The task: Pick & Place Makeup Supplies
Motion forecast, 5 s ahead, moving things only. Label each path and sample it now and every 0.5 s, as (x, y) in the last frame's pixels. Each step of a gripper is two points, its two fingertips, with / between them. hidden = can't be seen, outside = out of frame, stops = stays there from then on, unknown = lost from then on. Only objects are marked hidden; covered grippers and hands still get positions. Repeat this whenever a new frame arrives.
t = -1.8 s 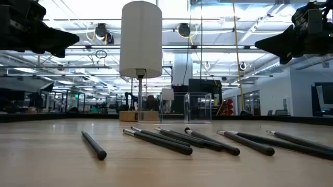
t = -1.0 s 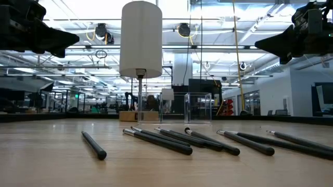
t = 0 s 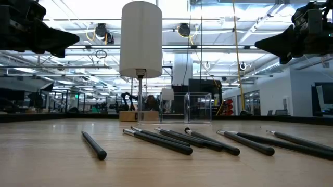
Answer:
robot's left gripper: (79, 40)/(76, 39) (79, 40)/(76, 39) (79, 40)/(76, 39) (79, 32)/(77, 31) (79, 12)/(78, 9) (83, 19)/(83, 17) (85, 29)/(85, 27) (86, 32)/(86, 31) stops
robot's right gripper: (256, 48)/(256, 48) (256, 49)/(256, 49) (256, 48)/(256, 48) (256, 48)/(256, 48) (256, 47)/(256, 47) (257, 31)/(257, 31) (216, 9)/(216, 9) (235, 33)/(235, 33) (261, 103)/(268, 105) (270, 125)/(290, 127) (281, 141)/(298, 141)

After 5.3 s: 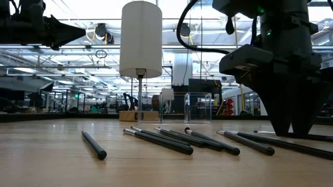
black makeup brush: (298, 136) (299, 135) (300, 135) (249, 81) (192, 21) (180, 16) (178, 24) (181, 27) (188, 40) (195, 55) (195, 70)
robot's right gripper: (300, 152)/(316, 151) outside (298, 140)/(299, 140) (219, 67)/(219, 67) (187, 6)/(187, 6) (174, 2)/(174, 2) (177, 15)/(177, 15) (180, 19)/(180, 19) (183, 34)/(183, 34) (196, 51)/(196, 51) (194, 61)/(194, 61)

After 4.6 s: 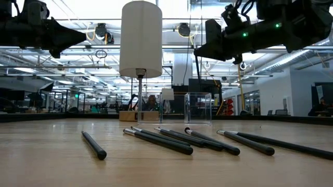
black makeup brush: (196, 58) (194, 73) (192, 84) (190, 89) (191, 96) (194, 104) stops
robot's left gripper: (86, 39)/(86, 37) (86, 36)/(86, 34) (86, 37)/(86, 35) (86, 35)/(85, 33) (86, 35)/(85, 33) (86, 35)/(85, 33) (86, 38)/(85, 35) (85, 37)/(84, 35) (84, 33)/(83, 31) (84, 34)/(83, 32) (84, 31)/(83, 29)
robot's right gripper: (196, 52)/(196, 52) (194, 67)/(194, 67) (193, 75)/(193, 75) (188, 82)/(188, 82) (187, 86)/(187, 86) (186, 84)/(190, 84) (202, 30)/(205, 31) (231, 35)/(231, 35) (214, 57)/(214, 57) (187, 0)/(187, 0) (237, 60)/(237, 60)

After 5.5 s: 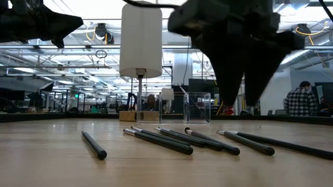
black makeup brush: (283, 144) (283, 144) (279, 142) (258, 118) (200, 62) (172, 48) (168, 59) (151, 62) (144, 79) (146, 89) (146, 93)
black makeup brush: (246, 142) (225, 142) (217, 142) stops
black spoolie brush: (212, 141) (205, 141) (203, 141) stops
black makeup brush: (195, 139) (190, 139) (186, 139) stops
black makeup brush: (180, 137) (178, 137) (175, 137) stops
robot's left gripper: (83, 23)/(82, 21) (83, 24)/(82, 21) (84, 29)/(83, 27) (84, 32)/(83, 30) stops
robot's right gripper: (235, 108)/(254, 107) (251, 136)/(266, 133) (279, 167)/(284, 165) (251, 133)/(251, 133) (185, 35)/(186, 35) (174, 44)/(174, 44) (169, 48)/(169, 48) (152, 58)/(152, 58) (147, 76)/(147, 76) (147, 81)/(147, 81) (148, 86)/(148, 86)

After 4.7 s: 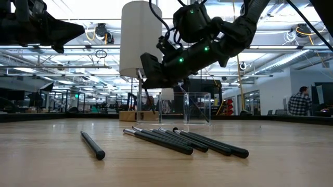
black makeup brush: (146, 92) (146, 93) (147, 102) stops
black spoolie brush: (202, 141) (202, 141) (202, 141) (202, 141) (202, 141) (202, 141) (202, 141) (196, 140) stops
robot's right gripper: (147, 86)/(147, 86) (146, 86)/(147, 86) (147, 87)/(148, 87) (163, 31)/(164, 33) (177, 31)/(177, 31) (176, 110)/(176, 110) (186, 119)/(186, 119) (196, 129)/(196, 129) (198, 114)/(198, 114) (229, 86)/(229, 86) (234, 144)/(234, 144)

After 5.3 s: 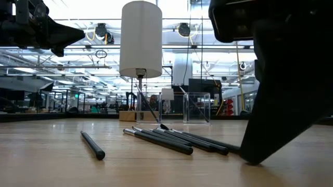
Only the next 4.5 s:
black makeup brush: (213, 142) (215, 139) (218, 136) (220, 135) (220, 135) (220, 135) (220, 135) (218, 135) (215, 123) (190, 47)
black makeup brush: (186, 139) (186, 138) (187, 138) (187, 138) (187, 138) (187, 138) (187, 138) (182, 138) (174, 139) (173, 139)
black makeup brush: (172, 137) (172, 137) (171, 137) (171, 137) (171, 137) (171, 137) (171, 137) (169, 137) (161, 138) (159, 138)
black makeup brush: (161, 137) (161, 137) (161, 137) (161, 137) (161, 137) (161, 137) (161, 137) (158, 137) (150, 138) (147, 138)
black makeup brush: (159, 141) (159, 141) (159, 141) (159, 141) (159, 141) (159, 141) (159, 141) (157, 141) (145, 142) (138, 143)
robot's right gripper: (248, 159)/(248, 159) (252, 158)/(252, 158) (253, 142)/(253, 142) (218, 87)/(218, 87) (210, 89)/(210, 90) (208, 105)/(218, 108) (221, 143)/(227, 139) (239, 171)/(240, 169) (222, 134)/(222, 133) (189, 38)/(189, 38)

